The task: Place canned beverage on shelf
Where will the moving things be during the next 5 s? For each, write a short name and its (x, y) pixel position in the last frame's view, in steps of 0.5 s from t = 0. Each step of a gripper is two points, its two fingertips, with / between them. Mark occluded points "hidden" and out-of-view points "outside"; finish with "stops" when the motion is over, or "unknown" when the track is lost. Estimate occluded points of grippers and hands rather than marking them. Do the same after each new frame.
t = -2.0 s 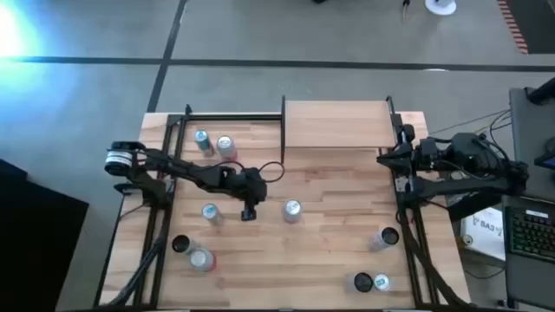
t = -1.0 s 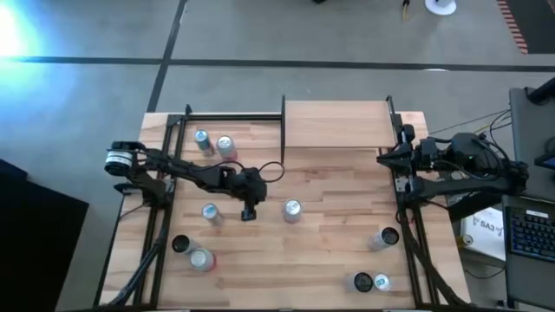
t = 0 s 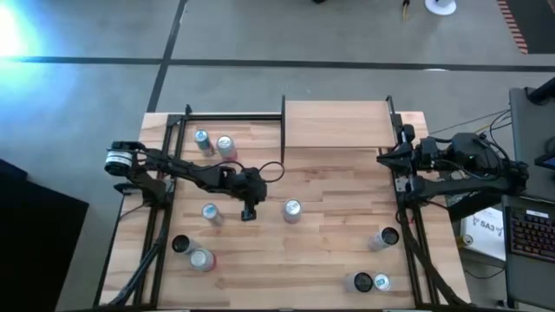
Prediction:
robot's left gripper: (264, 201)/(264, 201) (278, 196)/(278, 196) (283, 197)/(283, 197) (259, 185)/(259, 185) (240, 181)/(240, 181) (239, 166)/(239, 167) (251, 151)/(254, 159) (245, 143)/(250, 152) (242, 151)/(247, 159) stops
robot's right gripper: (364, 163)/(364, 162) (345, 140)/(345, 140) (315, 153)/(315, 153) (310, 151)/(311, 151) (296, 163)/(296, 162) (302, 156)/(302, 156) (313, 169)/(317, 165) (337, 185)/(345, 177) (365, 224)/(376, 217) (378, 238)/(394, 229) (382, 239)/(402, 232)

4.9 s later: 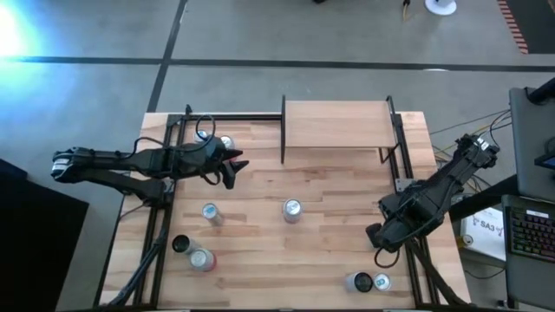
tall silver can with black top: hidden hidden hidden hidden hidden (310, 192) (307, 148) (315, 113) (321, 103) (318, 107) (311, 115)
robot's left gripper: (243, 153)/(249, 161) (243, 153)/(249, 161) (243, 152)/(249, 160) (243, 151)/(248, 159) (245, 159)/(250, 167) (245, 162)/(249, 171) (244, 159)/(248, 168) (242, 153)/(247, 162) (242, 153)/(247, 162) (248, 131)/(254, 140) (279, 107)/(285, 122)
robot's right gripper: (383, 238)/(403, 230) (379, 241)/(397, 234) (383, 242)/(397, 237) (385, 240)/(398, 233) (349, 229)/(360, 218) (312, 190)/(323, 181) (306, 142)/(317, 136) (317, 110)/(328, 105) (324, 103)/(334, 95) (322, 109)/(329, 99) (317, 119)/(322, 107)

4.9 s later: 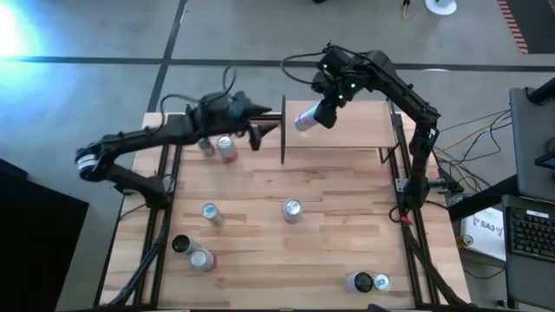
tall silver can with black top: (311, 115) (311, 116) (312, 118) (312, 120) (310, 119) (300, 111) (291, 104) (293, 102) (299, 101) stops
robot's left gripper: (273, 110)/(279, 124) (302, 103)/(305, 119) (314, 113)/(311, 126) (320, 114)/(317, 127) (321, 117)/(318, 125) (318, 110)/(315, 117) (301, 100)/(298, 108) (277, 93)/(276, 102) (301, 92)/(300, 100) stops
robot's right gripper: (317, 117)/(323, 106) (317, 119)/(322, 106) (318, 120)/(323, 108) (316, 122)/(321, 109) (316, 121)/(322, 106) (336, 91)/(350, 78) (337, 95)/(352, 83) (313, 94)/(326, 82) (309, 93)/(322, 83) (315, 98)/(329, 88) (314, 99)/(328, 89)

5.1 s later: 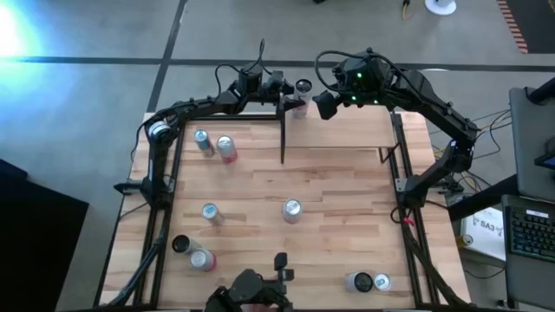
robot's left gripper: (303, 92)/(304, 101) (301, 91)/(303, 102) (302, 89)/(303, 101) (295, 82)/(296, 95) (295, 84)/(295, 97) (289, 70)/(289, 85) (277, 64)/(278, 76) (256, 89)/(260, 102) (236, 116)/(246, 125) (237, 128)/(249, 136) (219, 154)/(229, 164)
robot's right gripper: (314, 99)/(328, 89) (313, 101)/(327, 90) (313, 101)/(328, 91) (313, 101)/(328, 90) (313, 104)/(327, 92) (313, 104)/(326, 92) (293, 103)/(304, 88) (294, 117)/(302, 105) (304, 134)/(310, 125) (303, 155)/(303, 155) (290, 172)/(290, 172)

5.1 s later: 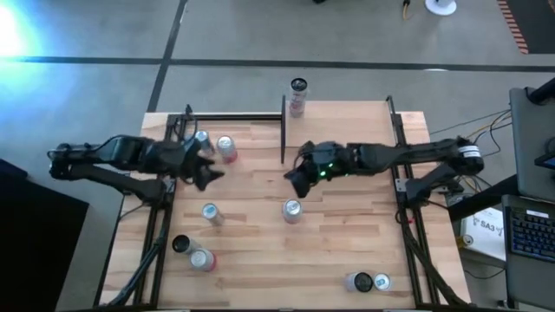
tall silver can with black top: (187, 246) (187, 246) (187, 246) (187, 246) (190, 242) (203, 219) (215, 196) (243, 167) (276, 138) (292, 125) (297, 121)
robot's left gripper: (215, 165)/(224, 175) (172, 234)/(168, 244) (175, 229)/(168, 251) (185, 233)/(178, 257) (186, 236)/(181, 254) (185, 234)/(182, 248) (200, 200)/(200, 215) (241, 156)/(245, 169) (282, 125)/(287, 137) (287, 108)/(294, 117) (291, 113)/(298, 122)
robot's right gripper: (283, 178)/(283, 178) (255, 214)/(255, 214) (248, 227)/(248, 227) (251, 218)/(252, 218) (252, 218)/(253, 217) (255, 216)/(255, 215) (295, 192)/(295, 192) (321, 178)/(321, 178) (339, 171)/(339, 171) (355, 166)/(355, 166) (363, 158)/(363, 158)

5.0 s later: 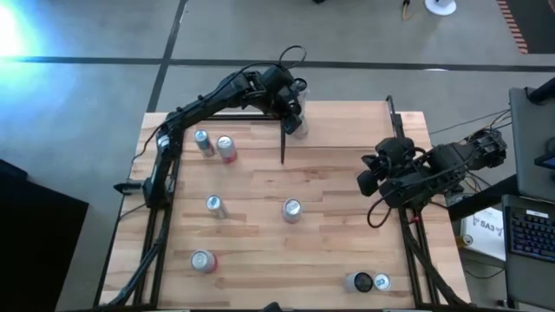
tall silver can with black top: (297, 121) (298, 121) (297, 121) (296, 122) (295, 124) (296, 123) (299, 121) (300, 116) (299, 112) (299, 109) (299, 107)
robot's left gripper: (291, 114)/(298, 122) (291, 113)/(297, 122) (289, 113)/(296, 122) (288, 114)/(295, 123) (287, 116)/(294, 124) (288, 116)/(294, 125) (285, 105)/(295, 119) (256, 76)/(267, 92) (235, 77)/(247, 91) (234, 83)/(247, 97) (227, 84)/(240, 97)
robot's right gripper: (362, 159)/(363, 159) (363, 141)/(364, 141) (325, 143)/(331, 135) (301, 136)/(308, 122) (287, 133)/(296, 118) (288, 128)/(295, 117) (295, 124)/(303, 114) (297, 117)/(305, 107) (292, 115)/(300, 106) (294, 111)/(303, 101) (294, 116)/(303, 105)

